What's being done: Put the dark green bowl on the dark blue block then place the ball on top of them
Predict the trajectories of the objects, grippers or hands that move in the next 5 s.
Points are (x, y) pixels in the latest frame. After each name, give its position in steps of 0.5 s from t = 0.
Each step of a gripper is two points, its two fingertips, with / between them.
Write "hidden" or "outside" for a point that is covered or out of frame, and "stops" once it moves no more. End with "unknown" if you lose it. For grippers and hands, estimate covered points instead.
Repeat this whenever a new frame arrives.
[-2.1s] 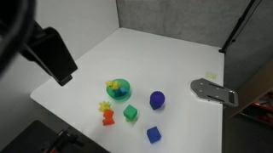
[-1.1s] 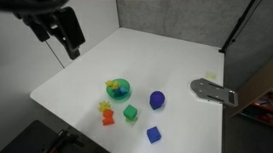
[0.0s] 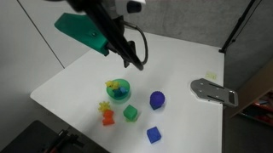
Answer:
dark green block: (130, 112) (130, 112) (130, 112) (130, 112) (130, 112) (130, 112) (130, 112) (130, 112) (130, 110) (132, 101) (141, 91)
gripper: (127, 66)/(108, 56) (138, 85)/(122, 74) (142, 96)/(128, 86) (139, 96)/(124, 87) (133, 102)/(118, 94) (136, 109)/(122, 101) (136, 114)/(123, 105) (136, 114)/(124, 106) (134, 113)/(127, 108) (136, 101)/(129, 96) (146, 91)/(139, 86)

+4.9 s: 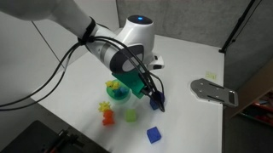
dark green block: (139, 91) (154, 88) (171, 96) (178, 100) (179, 100) (171, 95) (163, 92) (158, 92) (156, 95) (157, 98) (157, 100)
purple textured ball: (157, 98) (157, 98) (157, 98) (157, 98) (157, 98) (157, 98) (156, 99) (148, 105) (141, 111) (141, 109) (140, 108)
gripper: (144, 92)/(137, 87) (160, 90)/(153, 83) (177, 97)/(169, 90) (184, 103)/(177, 95) (185, 103)/(178, 95) (177, 97)/(171, 91) (167, 94)/(161, 88) (161, 94)/(156, 88) (160, 96)/(154, 90) (162, 100)/(156, 94) (162, 101)/(156, 96)

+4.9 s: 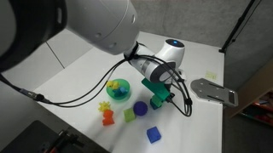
purple textured ball: (140, 108) (140, 108) (140, 108) (140, 108) (140, 108) (140, 108) (140, 107) (140, 106) (140, 102) (138, 90) (144, 85)
gripper: (163, 101)/(156, 96) (162, 101)/(154, 95) (161, 101)/(150, 91) (149, 102)/(138, 93) (145, 108)/(134, 99) (146, 111)/(135, 102) (146, 111)/(136, 102) (147, 109)/(138, 102) (145, 103)/(137, 97) (143, 92)/(136, 86) (149, 85)/(142, 79)

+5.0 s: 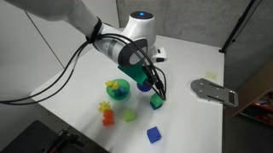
purple textured ball: (144, 85) (154, 87) (158, 90) (158, 93) stops
gripper: (149, 85)/(142, 79) (160, 88)/(152, 82) (164, 91)/(156, 84) (164, 94)/(156, 87) (164, 93)/(156, 87) (163, 93)/(155, 87) (164, 94)/(154, 86) (165, 94)/(153, 84) (162, 90)/(150, 81) (162, 87)/(150, 77) (155, 83)/(142, 73)

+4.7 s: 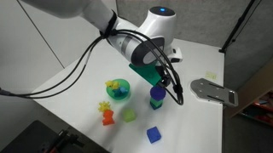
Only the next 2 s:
gripper: (161, 86)/(149, 76) (151, 81)/(137, 70) (138, 66)/(122, 57) (123, 48)/(105, 41) (100, 34)/(80, 27)

